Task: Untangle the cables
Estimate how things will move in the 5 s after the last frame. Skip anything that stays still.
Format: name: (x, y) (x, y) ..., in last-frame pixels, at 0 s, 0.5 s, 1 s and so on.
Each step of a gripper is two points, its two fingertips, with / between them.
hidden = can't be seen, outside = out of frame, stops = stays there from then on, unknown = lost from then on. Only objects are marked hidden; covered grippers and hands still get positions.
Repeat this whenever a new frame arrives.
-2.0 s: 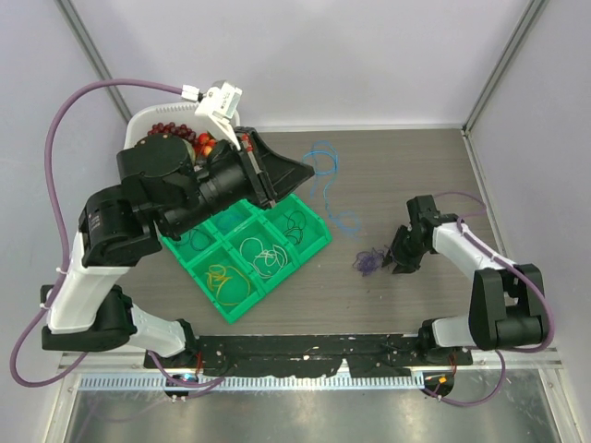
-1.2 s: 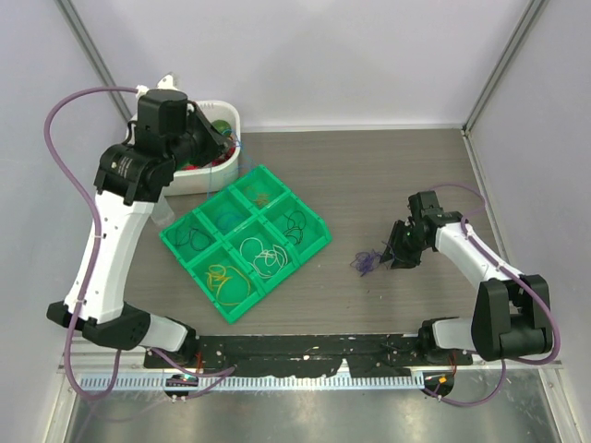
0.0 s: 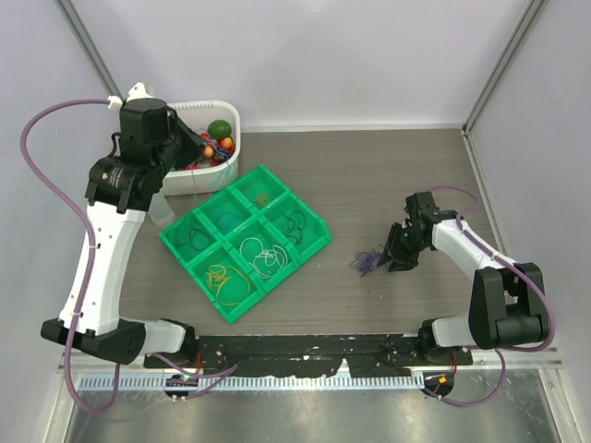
blue cable: (214, 166) (220, 186) (226, 206) (233, 204) (240, 193) (231, 206) (224, 216) stops
purple cable: (368, 261) (368, 261) (368, 261) (368, 261) (368, 261) (368, 261) (368, 261) (367, 261) (368, 262) (348, 276) (337, 284)
purple cable: (366, 263) (366, 263) (366, 263) (366, 263) (366, 263) (366, 263) (366, 263) (366, 263) (367, 264) (347, 279) (336, 287)
robot's left gripper: (204, 140)/(204, 140) (219, 178)/(219, 178) (224, 205)/(224, 205) (225, 187)/(225, 187) (243, 179)/(243, 179) (214, 196)/(214, 196) (212, 214)/(212, 214) (217, 216)/(227, 205) (227, 242)/(242, 228) (271, 275)/(289, 264) (327, 274)/(346, 269)
robot's right gripper: (379, 265)/(389, 269) (379, 265)/(388, 270) (378, 265)/(388, 270) (377, 265)/(387, 269) (377, 265)/(387, 269) (376, 264)/(386, 269) (376, 264)/(386, 269) (375, 264)/(385, 269) (384, 245)/(394, 249) (341, 272)/(352, 274) (340, 276)/(351, 278)

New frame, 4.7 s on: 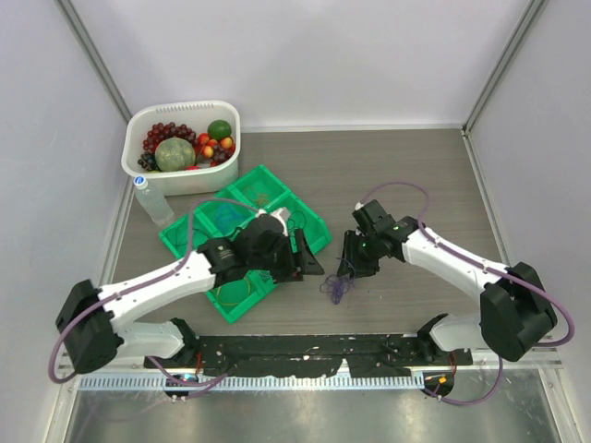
purple cable: (337, 284) (337, 285) (338, 285) (337, 286) (336, 286) (310, 283) (319, 263) (325, 212) (301, 207) (315, 194) (322, 192)
purple cable: (336, 287) (337, 287) (337, 288) (337, 288) (337, 288) (307, 291) (314, 285) (326, 266) (338, 280) stops
robot's left gripper: (303, 277)/(322, 270) (343, 262)/(358, 258) (339, 263)/(351, 258) (345, 262)/(352, 259) (343, 261)/(343, 261) (316, 238)/(316, 238) (326, 198)/(326, 198) (332, 139)/(332, 139) (285, 92)/(285, 92) (319, 119)/(319, 119) (314, 119)/(314, 119)
robot's right gripper: (339, 275)/(349, 277) (341, 275)/(352, 277) (343, 273)/(354, 275) (345, 274)/(356, 275) (351, 268)/(363, 269) (338, 268)/(357, 272) (311, 288)/(326, 287) (331, 269)/(336, 271) (371, 260)/(380, 264) (318, 265)/(330, 261) (311, 240)/(320, 237)

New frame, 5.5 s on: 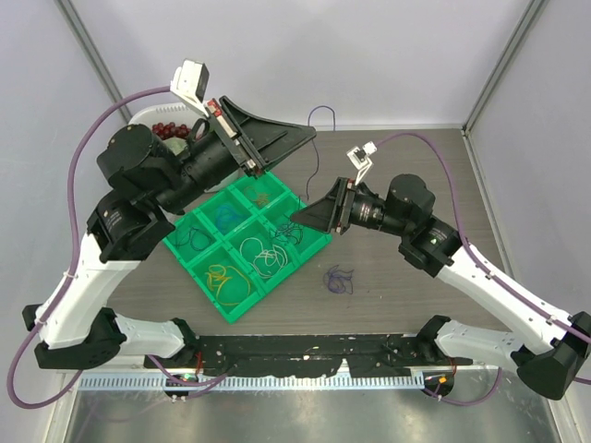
purple cable: (297, 201) (329, 221) (302, 204) (305, 215) (308, 223) (306, 217) (312, 212) (319, 207) (273, 191) (274, 180) (268, 193)
robot's left gripper: (314, 129)/(314, 129) (309, 125)/(309, 125) (292, 126)/(292, 126) (267, 217)/(267, 217) (254, 227)/(275, 227) (275, 201)/(299, 209) (304, 205)/(316, 214) (310, 199)/(310, 199) (273, 164)/(273, 164) (251, 151)/(251, 151) (260, 161)/(260, 161)
robot's right gripper: (292, 216)/(299, 214) (303, 207)/(307, 206) (308, 210)/(308, 210) (316, 181)/(316, 181) (313, 189)/(313, 189) (310, 194)/(310, 194) (309, 195)/(309, 194) (306, 192)/(317, 191) (352, 200)/(376, 207) (356, 206)/(379, 213) (359, 206)/(382, 213)

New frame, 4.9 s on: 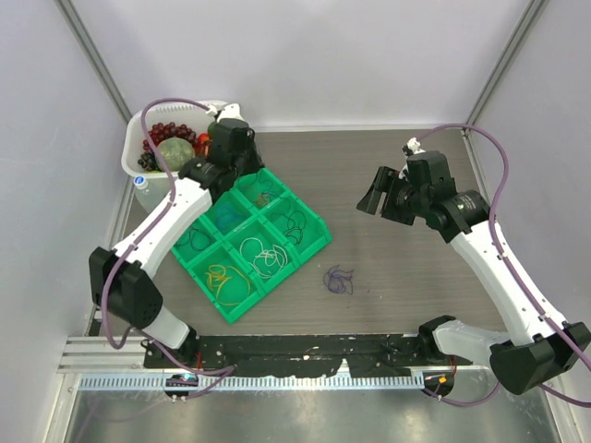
purple cable: (269, 194) (261, 185) (254, 175) (242, 159) (256, 184) hidden hidden hidden (262, 195) stops
robot's left gripper: (258, 159)/(258, 159) (261, 157)/(262, 157) (244, 120)/(244, 120) (243, 125)/(243, 125) (261, 165)/(261, 165) (264, 184)/(271, 182) (254, 184)/(277, 176) (309, 254)/(329, 254) (327, 269)/(347, 270) (322, 264)/(345, 265) (316, 264)/(342, 265)
robot's right gripper: (359, 206)/(382, 213) (361, 207)/(383, 214) (358, 209)/(380, 216) (359, 208)/(381, 215) (361, 212)/(383, 218) (362, 214)/(385, 220) (357, 263)/(375, 268) (350, 297)/(360, 301) (347, 294)/(357, 304) (345, 292)/(356, 305) (341, 281)/(354, 299)

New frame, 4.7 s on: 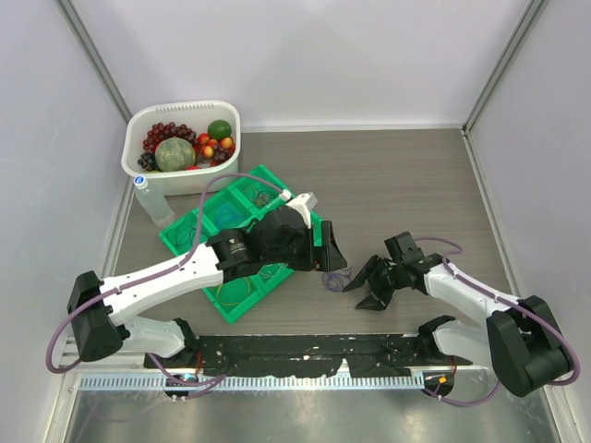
purple cable: (337, 279) (337, 279) (335, 278) (333, 263) (337, 225) (336, 223) (330, 214) (331, 213) (331, 215) (331, 202) (327, 194)
robot's left gripper: (319, 262)/(346, 263) (309, 264)/(336, 265) (298, 262)/(325, 263) (304, 245)/(325, 247) (310, 223)/(325, 228) (312, 228)/(319, 232) (303, 237)/(314, 244) (316, 231)/(326, 236) (312, 223)/(322, 228) (300, 212)/(300, 212) (249, 210)/(249, 210)
robot's right gripper: (344, 290)/(356, 305) (343, 278)/(351, 294) (344, 280)/(348, 289) (343, 253)/(344, 254) (351, 210)/(351, 210) (352, 205)/(352, 205) (345, 196)/(345, 196) (344, 194)/(344, 194) (344, 195)/(344, 195) (350, 196)/(350, 196) (410, 185)/(410, 185)

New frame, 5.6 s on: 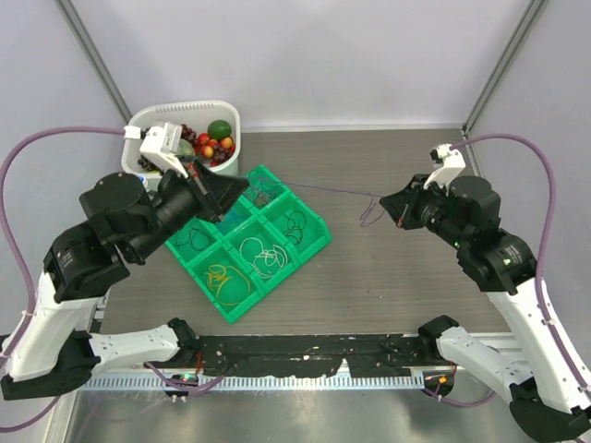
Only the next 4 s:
purple cable: (319, 195) (334, 186) (292, 146) (276, 144) (266, 162) (248, 151) (246, 146) (261, 183) (264, 191)
robot's left gripper: (246, 179)/(246, 179) (321, 165)/(321, 165) (260, 104)/(260, 104) (264, 106)/(264, 106) (241, 142)/(241, 142) (230, 107)/(230, 107) (233, 107)/(233, 107) (252, 162)/(253, 162) (257, 187)/(257, 187)
robot's right gripper: (383, 199)/(383, 199) (362, 209)/(364, 209) (371, 236)/(380, 238) (377, 240)/(387, 243) stops

